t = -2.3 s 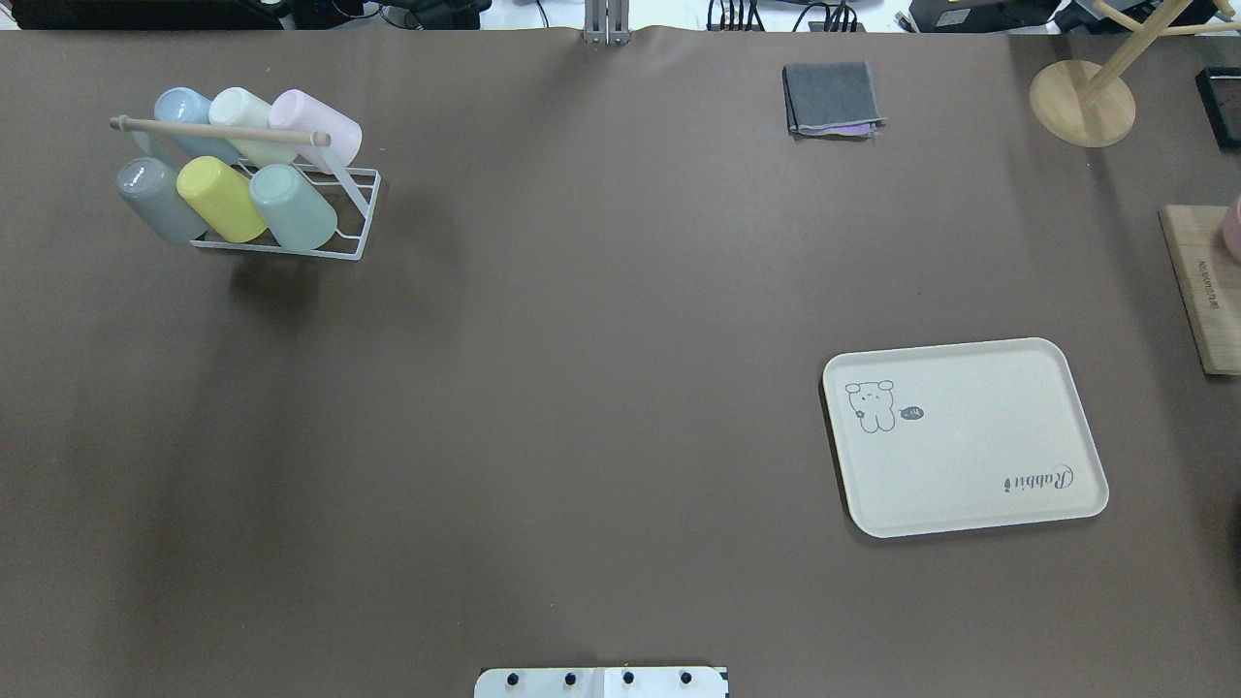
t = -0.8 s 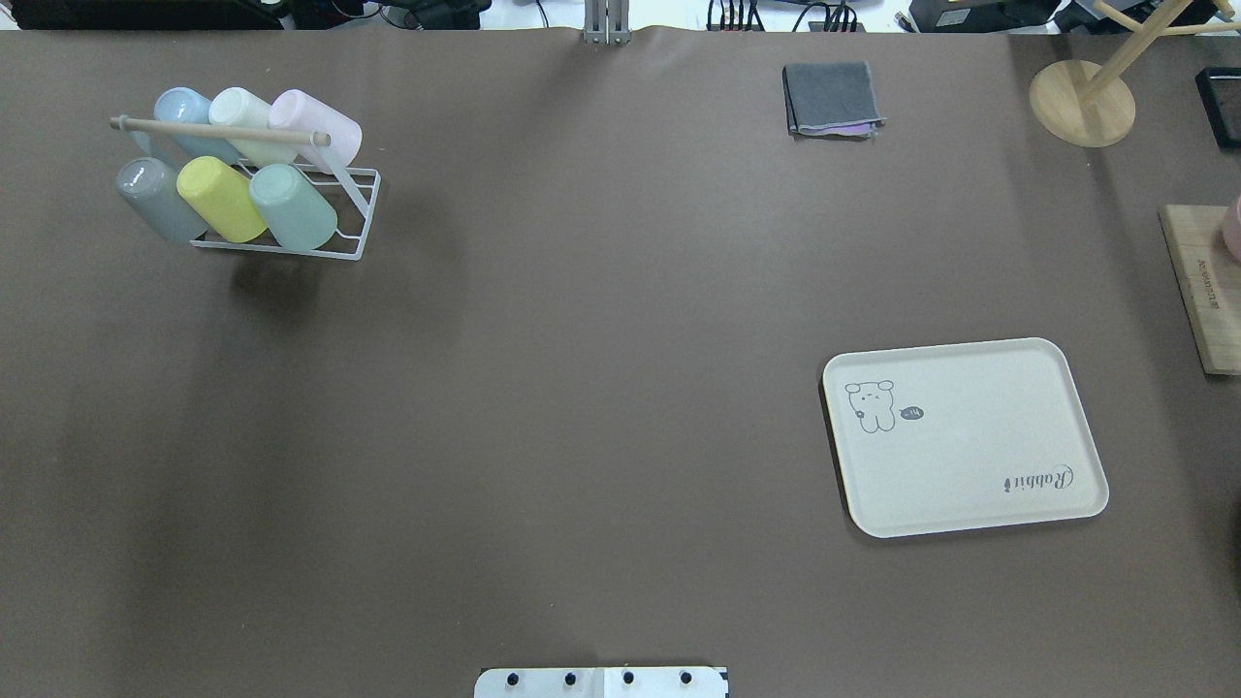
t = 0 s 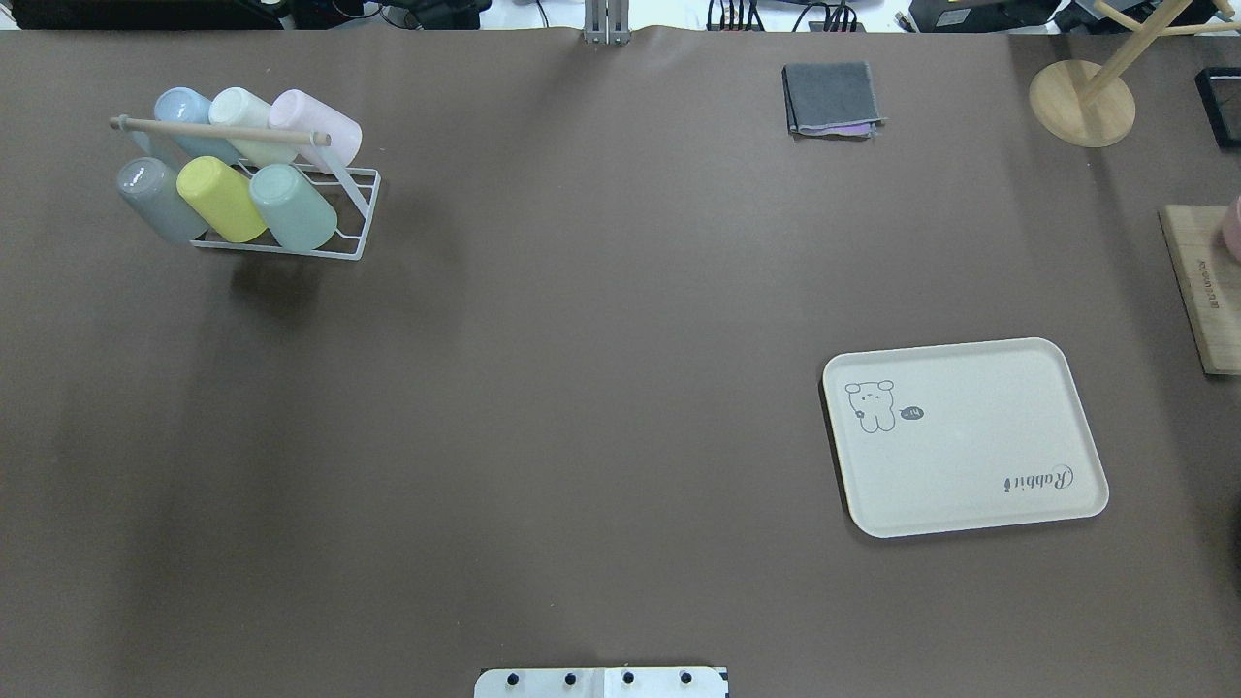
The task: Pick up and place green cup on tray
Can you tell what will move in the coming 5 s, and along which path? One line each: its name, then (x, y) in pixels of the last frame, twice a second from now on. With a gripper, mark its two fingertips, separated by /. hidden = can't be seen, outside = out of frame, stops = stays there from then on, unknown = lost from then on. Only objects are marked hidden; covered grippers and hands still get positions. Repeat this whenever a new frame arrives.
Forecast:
white rabbit tray: (964, 436) (964, 436) (964, 436) (964, 436) (964, 436) (964, 436) (964, 436) (960, 430) (939, 413) (892, 393) (845, 373)
robot's left gripper: outside outside outside (42, 206)/(132, 195) (221, 237)/(300, 254) (256, 226)/(303, 297) (284, 203)/(292, 290) (289, 172)/(249, 242) (299, 206)/(237, 254) (314, 228)/(242, 262) (329, 225)/(255, 252)
robot's right gripper: outside outside outside (1204, 329)/outside (1135, 368)/(1196, 379) (1085, 404)/(1140, 413) (1054, 416)/(1099, 420) (1055, 421)/(1080, 423) (1067, 425)/(1070, 425) (1064, 427)/(1067, 427) (1035, 415)/(1038, 415)

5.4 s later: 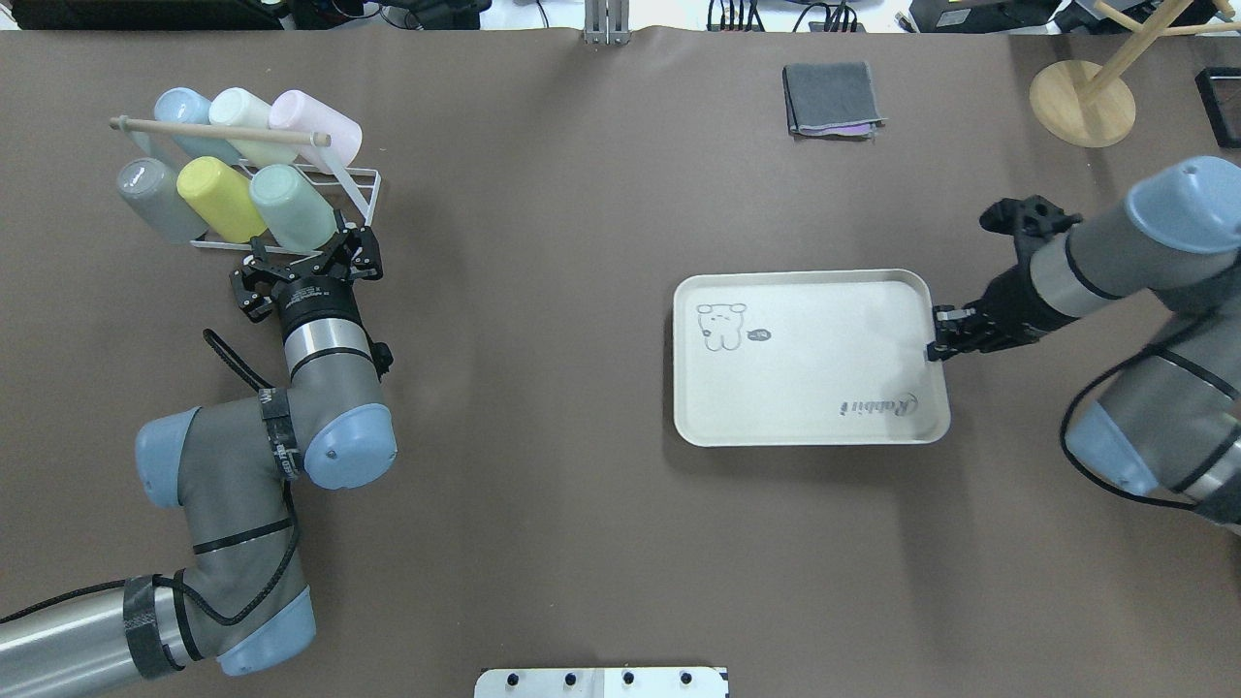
green cup: (293, 205) (289, 205) (284, 205) (289, 204) (290, 205) (285, 203) (280, 199) (266, 179) (248, 159) (241, 140) (284, 127)
white rabbit tray: (810, 359) (686, 341) (582, 341) (572, 334) (580, 338) (583, 344) (585, 351) stops
robot's left gripper: (336, 216)/(261, 240) (323, 209)/(249, 233) (317, 202)/(243, 225) (330, 198)/(256, 220) (327, 191)/(253, 213) (321, 188)/(247, 210) (308, 182)/(254, 198) (296, 162)/(243, 181) (281, 141)/(224, 160) (279, 131)/(219, 147) (303, 89)/(255, 115)
robot's right gripper: (934, 358)/(937, 358) (783, 335)/(786, 335) (708, 333)/(711, 334) (695, 327)/(698, 327) (701, 329)/(704, 330) (704, 339)/(708, 339) (706, 342)/(710, 342) (701, 342)/(720, 343) (718, 301)/(782, 307) (849, 226)/(921, 228) (1079, 202)/(1159, 203)

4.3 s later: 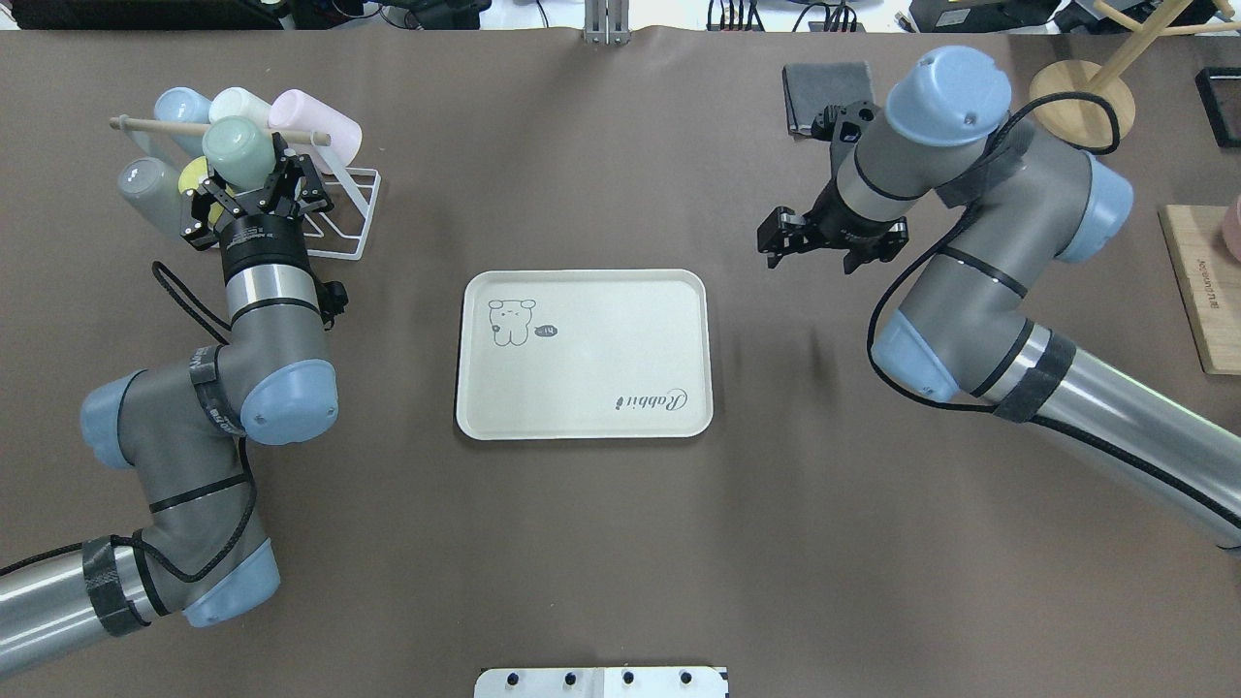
green cup: (241, 155) (242, 123) (347, 136) (503, 194) (590, 220) (607, 258) (614, 298) (615, 318) (619, 317) (616, 323) (605, 338)
robot's left gripper: (277, 138)/(218, 155) (284, 108)/(228, 127) (361, 95)/(333, 134) (498, 158)/(507, 215) (586, 202)/(612, 251) (613, 255)/(643, 298) (609, 290)/(637, 329) (609, 310)/(636, 349) (611, 311)/(638, 350) (616, 306)/(645, 347) (610, 299)/(648, 354)
robot's right gripper: (775, 261)/(845, 266) (970, 198)/(1046, 198) (1209, 229)/outside outside outside stops

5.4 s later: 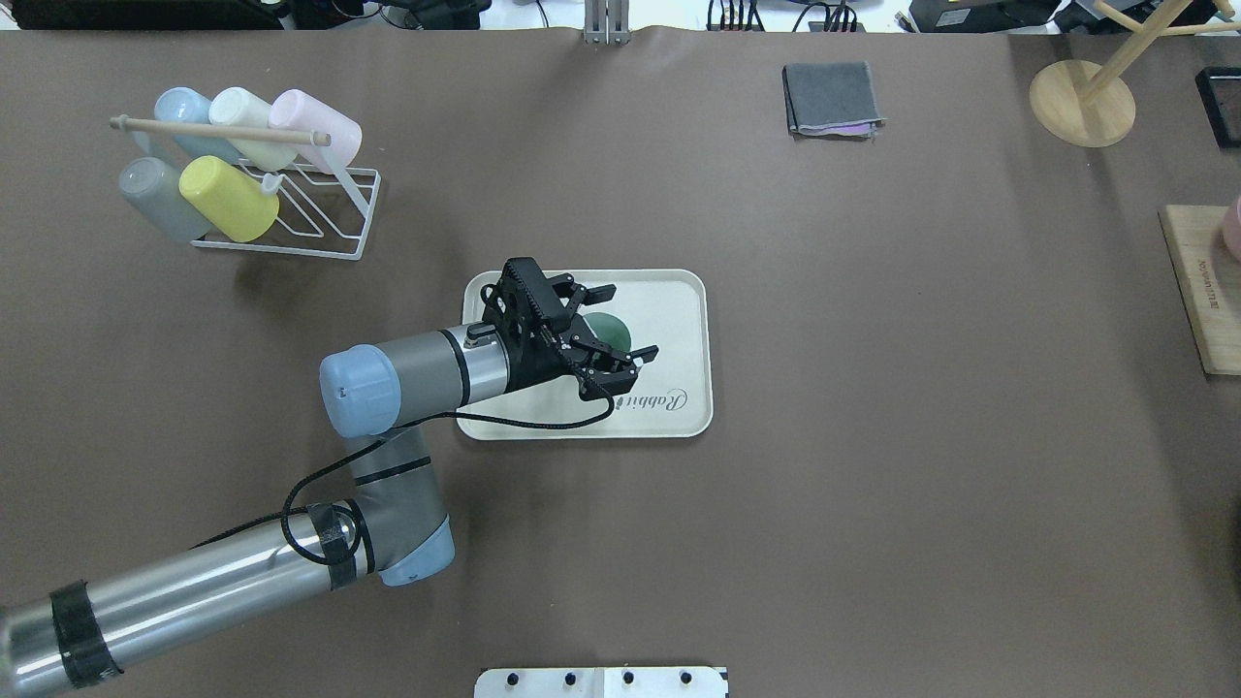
robot's left gripper: (618, 294)/(656, 350) (684, 250)/(732, 312) (615, 92)/(684, 152) outside/(357, 20) (20, 38)/(104, 41) outside outside outside outside stops

